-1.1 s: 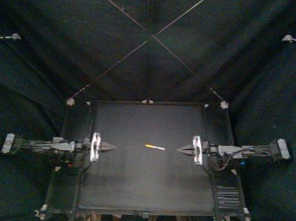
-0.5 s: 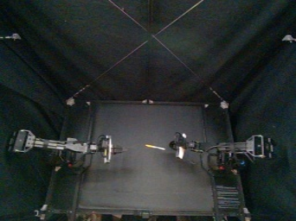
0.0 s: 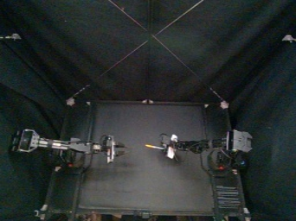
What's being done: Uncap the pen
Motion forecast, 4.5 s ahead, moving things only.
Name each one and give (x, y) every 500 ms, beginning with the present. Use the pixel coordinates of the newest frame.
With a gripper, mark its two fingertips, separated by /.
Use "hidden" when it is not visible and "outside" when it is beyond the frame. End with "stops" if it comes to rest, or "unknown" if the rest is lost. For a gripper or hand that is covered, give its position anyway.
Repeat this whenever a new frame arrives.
orange pen cap: (149, 146) (144, 149) (138, 151) (135, 153) (133, 154) (133, 153) (132, 152) (130, 152) (127, 152) (127, 152)
white pen body: (157, 148) (152, 149) (146, 151) (143, 153) (142, 154) (142, 153) (144, 153) (147, 154) (151, 154) (152, 154)
left gripper: (129, 147)/(129, 153) (130, 147)/(130, 153) (130, 146)/(130, 154) (131, 147)/(131, 155) (133, 149)/(132, 157) (134, 151)/(134, 155) (132, 152)/(132, 154) (130, 151)/(130, 154) (127, 151)/(127, 153) (127, 151)/(127, 153)
right gripper: (161, 144)/(159, 152) (155, 147)/(154, 153) (149, 150)/(149, 153) (145, 152)/(145, 154) (144, 153)/(144, 155) (144, 152)/(144, 154) (146, 152)/(146, 155) (150, 153)/(150, 155) (154, 153)/(154, 155) (154, 152)/(154, 155)

